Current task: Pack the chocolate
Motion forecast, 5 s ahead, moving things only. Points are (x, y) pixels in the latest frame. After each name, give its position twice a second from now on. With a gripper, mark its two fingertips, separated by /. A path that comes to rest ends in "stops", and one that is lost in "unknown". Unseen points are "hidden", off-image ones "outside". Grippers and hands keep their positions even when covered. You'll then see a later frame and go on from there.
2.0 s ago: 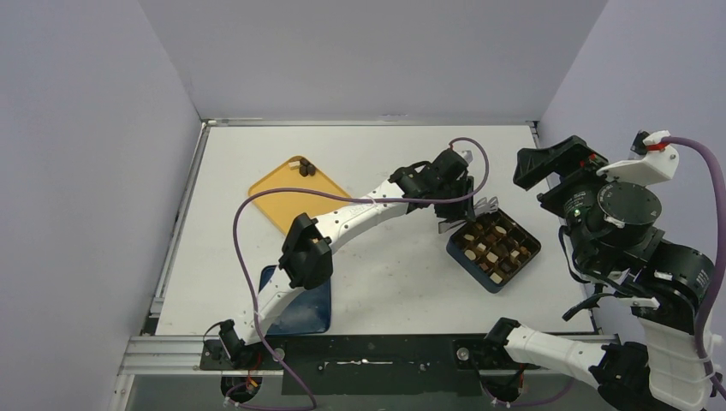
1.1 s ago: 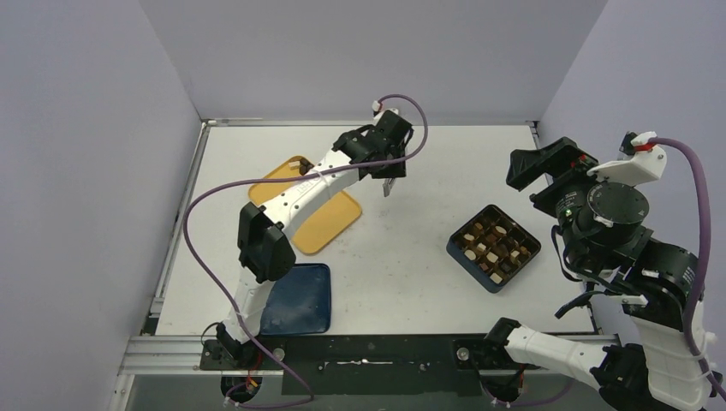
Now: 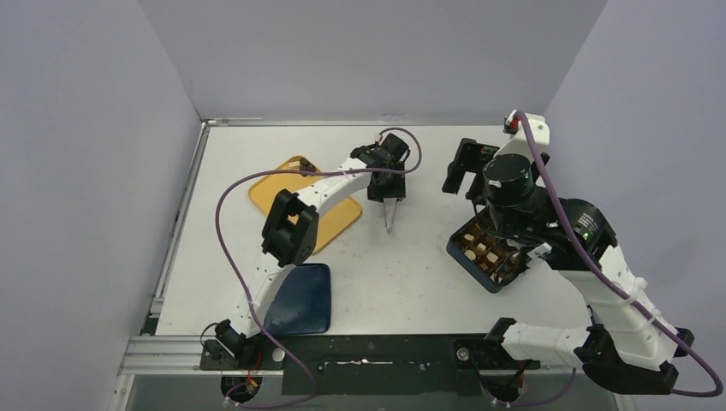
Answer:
dark blue tin lid: (294, 299) (294, 299) (294, 299) (294, 299) (294, 299) (294, 299) (293, 299) (293, 300) (296, 299) (322, 300) (354, 286)
robot's left gripper: (383, 201)/(398, 200) (375, 199)/(404, 196) (340, 216)/(371, 210) (316, 259)/(332, 255) (327, 267)/(339, 263) (334, 274)/(344, 272) (338, 260)/(349, 258) (323, 272)/(333, 270) (331, 274)/(335, 273) (349, 265)/(349, 265) (368, 245)/(368, 245)
robot's right gripper: (452, 166)/(496, 173) (447, 167)/(489, 176) (436, 188)/(475, 196) (436, 193)/(475, 200) (437, 192)/(476, 199) (436, 191)/(475, 198) (437, 191)/(476, 198) (442, 190)/(480, 198) (440, 190)/(479, 199) (431, 197)/(469, 204) (415, 210)/(441, 212)

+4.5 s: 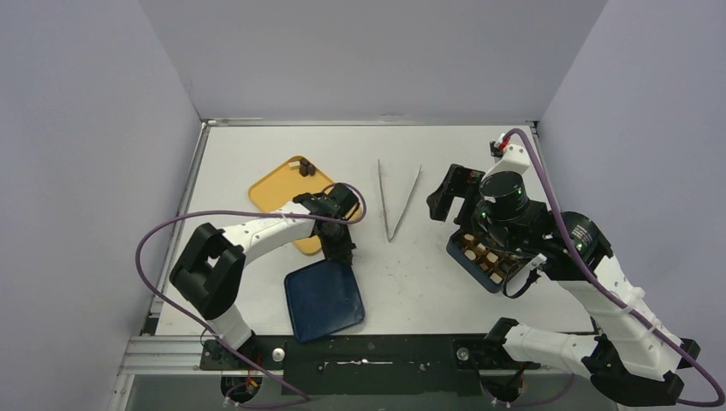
dark blue tin lid: (324, 300) (356, 285) (387, 256) (395, 246) (396, 243) (394, 232) (413, 210) (450, 204) (495, 215) (529, 227) (531, 237)
robot's left gripper: (350, 263)/(350, 263) (369, 243)/(369, 243) (384, 214)/(384, 214) (393, 201)/(393, 201) (399, 193)/(399, 193) (391, 191)/(397, 181) (377, 174)/(398, 153) (322, 198)/(350, 196) (334, 216)/(352, 210) (390, 213)/(402, 213) (414, 203)/(424, 201)
robot's right gripper: (431, 198)/(468, 205) (414, 210)/(439, 212) (392, 221)/(414, 218) (394, 226)/(409, 223) (398, 221)/(400, 221) (401, 214)/(404, 214) (415, 195)/(418, 195) (466, 170)/(470, 170) (517, 171)/(520, 172) (543, 197)/(547, 197) (540, 204)/(543, 205)

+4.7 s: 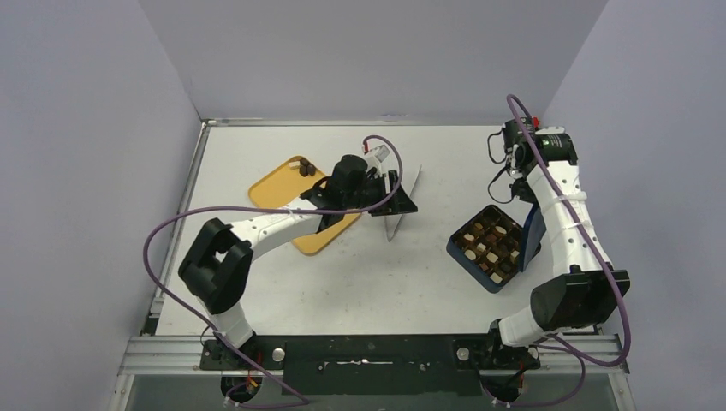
dark blue tin lid: (532, 233) (530, 241) (516, 239) (502, 238) (486, 239) (477, 238) (489, 240) (495, 240) stops
blue tin of chocolates: (493, 248) (493, 248) (478, 240) (472, 239) stops
robot's left gripper: (403, 209)/(415, 208) (429, 209)/(439, 207) (444, 222)/(452, 221) (443, 232)/(449, 231) (444, 233)/(450, 232) (438, 229)/(443, 227) (432, 215)/(438, 211) (435, 208)/(445, 204) (437, 212)/(448, 209) (438, 217)/(449, 214) (441, 220)/(452, 216)
robot's right gripper: (544, 203)/(547, 204) (538, 211)/(541, 211) (520, 212)/(523, 213) (493, 214)/(497, 214) (463, 215)/(474, 215) (450, 212)/(463, 213) (443, 204)/(460, 206) (499, 185)/(528, 205) (531, 204)/(553, 232) (521, 212)/(540, 238) (517, 211)/(536, 236)

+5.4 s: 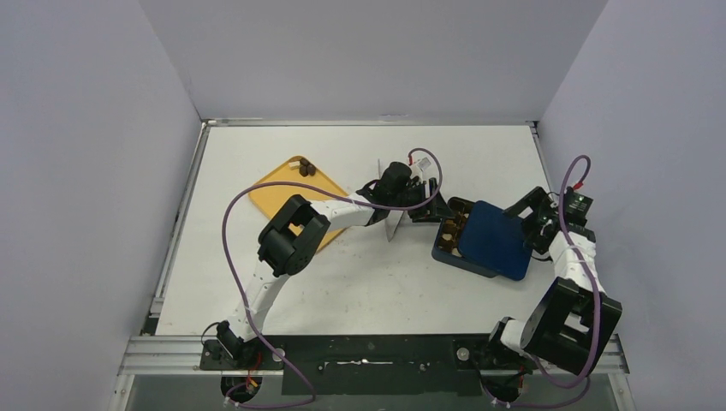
dark blue tin lid: (497, 240) (497, 240) (497, 240) (493, 238) (477, 233) stops
robot's right gripper: (504, 212)/(523, 235) (525, 204)/(547, 229) (523, 219)/(544, 245) (517, 222)/(537, 248) (490, 219)/(510, 237) (502, 211)/(525, 230) (500, 219)/(515, 230) (496, 223)/(502, 227) (497, 224)/(504, 228) (506, 208)/(523, 220) (504, 227)/(515, 237)

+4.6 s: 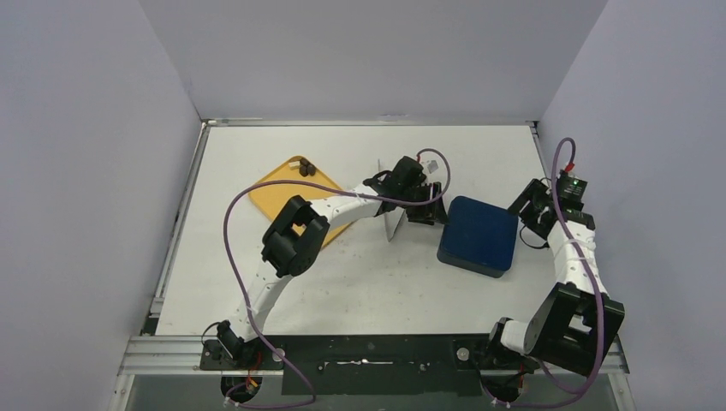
dark blue tin lid: (479, 234) (477, 232) (475, 230) (475, 230) (475, 230) (473, 227) (472, 226) (476, 228) (476, 228) (474, 227) (469, 223)
robot's left gripper: (435, 224)/(447, 223) (441, 228)/(452, 228) (441, 229)/(448, 228) (440, 228)/(446, 227) (439, 229)/(447, 227) (436, 226)/(444, 225) (439, 225)/(444, 224) (435, 211)/(441, 210) (457, 192)/(458, 192) (454, 197)/(455, 197) (444, 189)/(458, 190)
robot's right gripper: (510, 210)/(528, 223) (505, 226)/(513, 233) (507, 225)/(511, 228) (507, 229)/(512, 232) (500, 227)/(513, 237) (500, 221)/(505, 224) (502, 226)/(509, 230) (511, 204)/(516, 207) (509, 196)/(509, 196) (501, 202)/(501, 202) (504, 187)/(513, 192)

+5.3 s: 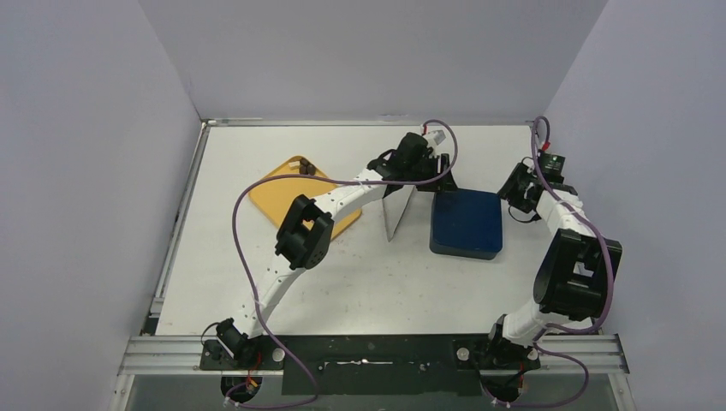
dark blue tin lid: (466, 221) (466, 221) (467, 220) (471, 215) (480, 211) (482, 211) (480, 208) (489, 221) (496, 233) (493, 231) (488, 228)
blue tin of chocolates: (466, 225) (466, 225) (467, 224) (471, 219) (480, 216) (482, 216) (480, 211) (488, 224) (495, 238) (492, 235) (487, 233)
robot's left gripper: (443, 191)/(455, 191) (440, 189)/(455, 191) (433, 186)/(448, 189) (437, 202)/(446, 205) (448, 230)/(456, 232) (430, 170)/(446, 173) (447, 191)/(460, 193) (458, 217)/(462, 218) (447, 217)/(459, 220) (460, 221)/(470, 223) (459, 217)/(467, 219)
robot's right gripper: (500, 195)/(509, 200) (508, 185)/(524, 204) (493, 218)/(506, 243) (486, 233)/(493, 248) (509, 227)/(519, 239) (507, 221)/(520, 232) (504, 214)/(515, 223) (483, 207)/(491, 213) (527, 200)/(549, 220) (519, 226)/(529, 237) (521, 229)/(525, 232)

